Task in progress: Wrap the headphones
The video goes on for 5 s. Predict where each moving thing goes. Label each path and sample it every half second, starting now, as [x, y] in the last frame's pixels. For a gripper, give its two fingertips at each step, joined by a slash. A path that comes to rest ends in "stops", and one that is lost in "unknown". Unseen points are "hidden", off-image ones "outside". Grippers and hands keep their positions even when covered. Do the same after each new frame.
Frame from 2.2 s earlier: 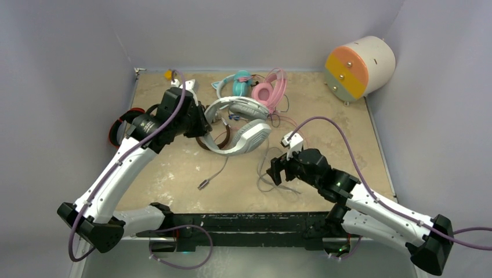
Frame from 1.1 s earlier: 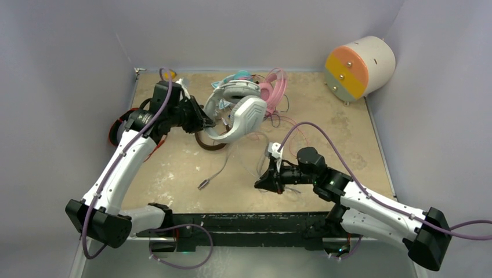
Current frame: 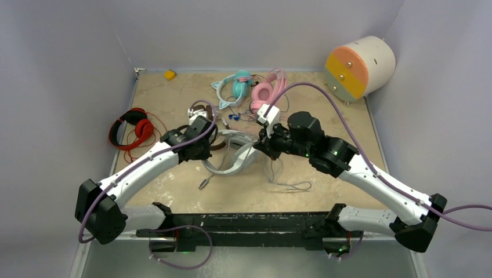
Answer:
white headphones: [232, 152] [242, 165] [250, 172] [253, 175] [248, 176] [244, 172] [242, 166] [239, 159] [244, 140] [250, 118] [249, 107]
robot's left gripper: [203, 155]/[205, 154] [218, 163]/[220, 163] [226, 166]/[227, 167] [229, 164]/[230, 165] [224, 164]/[226, 165] [212, 159]/[214, 160] [202, 153]/[204, 153] [210, 157]/[212, 158] [216, 137]/[218, 137] [225, 120]/[227, 119] [223, 110]/[225, 110]
robot's right gripper: [254, 144]/[254, 144] [248, 148]/[248, 148] [252, 143]/[254, 142] [258, 136]/[261, 133] [269, 139]/[272, 136] [274, 142]/[278, 140] [278, 142]/[285, 138] [277, 140]/[287, 135] [265, 152]/[282, 144] [277, 141]/[297, 138] [275, 155]/[290, 147]

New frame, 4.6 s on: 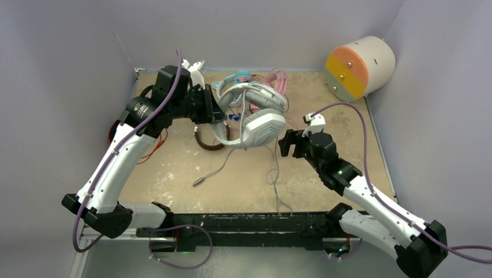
white headphones: [251, 115] [248, 106] [248, 104] [237, 101] [215, 107] [222, 131] [231, 152] [237, 165] [241, 173] [244, 172] [247, 171]
robot's left gripper: [225, 117]/[227, 117] [223, 110]/[225, 110] [224, 110]/[226, 109] [210, 113]/[212, 112] [181, 117]/[182, 116] [183, 134]/[185, 134] [205, 148]/[207, 148] [211, 159]/[213, 159] [220, 166]/[221, 167] [219, 164]/[221, 164] [225, 163]/[227, 164]
robot's right gripper: [279, 141]/[299, 138] [272, 156]/[287, 147] [260, 161]/[262, 159] [242, 194]/[242, 194] [235, 174]/[235, 174] [246, 148]/[247, 147] [258, 133]/[260, 130] [263, 125]/[268, 121] [260, 129]/[265, 125] [278, 120]/[284, 117] [275, 123]/[289, 116]

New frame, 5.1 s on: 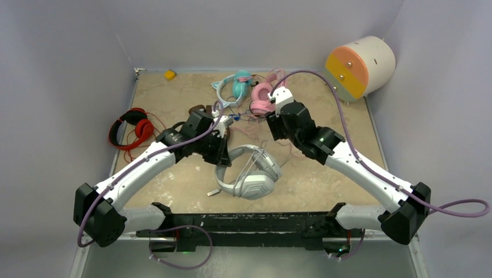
white headphones: [249, 172] [249, 164] [248, 156] [248, 146] [247, 144] [246, 158] [242, 172] [242, 173] [246, 177] [251, 179] [248, 147]
robot's left gripper: [230, 164]/[231, 165] [235, 165]/[236, 165] [231, 151]/[233, 151] [232, 142]/[233, 142] [232, 141]/[233, 141] [234, 149]/[235, 149] [217, 160]/[219, 160] [221, 164]/[222, 165] [227, 164]/[229, 165] [228, 163]/[230, 164] [224, 150]/[226, 151]
robot's right gripper: [273, 125]/[287, 118] [273, 136]/[286, 129] [277, 151]/[290, 146] [255, 149]/[268, 135] [239, 141]/[248, 121] [239, 126]/[239, 126] [254, 95]/[254, 95] [250, 101]/[250, 101] [252, 105]/[252, 105] [263, 110]/[263, 110] [275, 124]/[275, 124]

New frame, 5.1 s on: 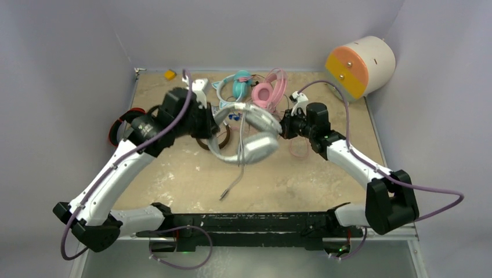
white headphones: [246, 134] [224, 77] [222, 94] [219, 111] [221, 130] [237, 153] [243, 161] [244, 164] [241, 168] [242, 157] [248, 130]
robot's left gripper: [219, 130]/[221, 130] [198, 89]/[200, 88] [169, 89]/[170, 88] [161, 102]/[163, 101] [191, 122]/[193, 122] [213, 137]/[215, 138] [218, 141]/[220, 143] [220, 144]/[221, 145] [214, 145]/[215, 147] [217, 152]/[219, 153] [223, 143]/[225, 144]
robot's right gripper: [273, 128]/[273, 128] [257, 156]/[257, 156] [262, 167]/[262, 167] [280, 152]/[280, 152] [271, 132]/[271, 132] [254, 104]/[254, 104] [261, 97]/[261, 97] [267, 105]/[267, 105] [280, 119]/[280, 119] [276, 132]/[276, 132] [260, 141]/[262, 139]

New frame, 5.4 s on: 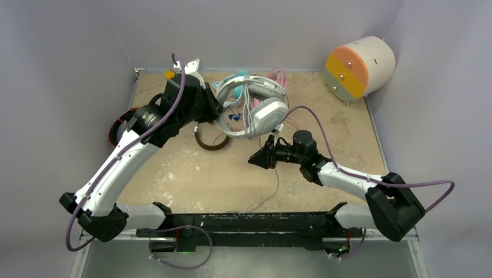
white headphones: [253, 107] [243, 83] [233, 72] [230, 97] [235, 127] [249, 150] [250, 160] [249, 165] [248, 171] [247, 177] [247, 166]
robot's left gripper: [223, 109]/[225, 108] [215, 75]/[217, 74] [202, 83]/[204, 82] [196, 100]/[198, 99] [207, 120]/[209, 121] [221, 136]/[223, 137] [227, 140]/[228, 141] [233, 143]/[235, 145] [231, 150]/[233, 152] [226, 154]/[227, 155] [220, 149]/[222, 150]
robot's right gripper: [248, 160]/[250, 158] [239, 180]/[240, 178] [237, 178]/[237, 178] [255, 157]/[255, 157] [264, 153]/[265, 153] [273, 140]/[274, 140] [278, 138]/[278, 138] [272, 134]/[272, 134] [271, 144]/[273, 141] [273, 147]/[279, 142] [269, 161]/[279, 154]

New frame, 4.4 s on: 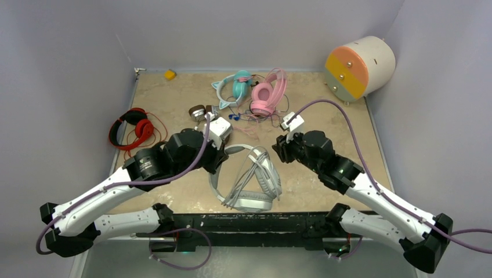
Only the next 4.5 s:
white headphones: [247, 178] [247, 167] [250, 161] [252, 160] [254, 159] [256, 158] [255, 152] [254, 144] [256, 152] [268, 154]
robot's left gripper: [227, 155]/[228, 156] [220, 149]/[222, 150] [222, 146]/[224, 146] [224, 145]/[226, 146] [226, 145]/[228, 146] [227, 146]/[229, 147] [228, 145]/[230, 146] [228, 137]/[230, 137] [233, 159]/[234, 159] [244, 161]/[245, 161]
robot's right gripper: [273, 145]/[279, 141] [271, 160]/[280, 154] [261, 159]/[268, 153] [257, 161]/[269, 150] [253, 147]/[259, 142] [254, 143]/[259, 139] [255, 141]/[256, 141] [256, 158]/[257, 158] [260, 173]/[260, 173] [264, 179]/[264, 179]

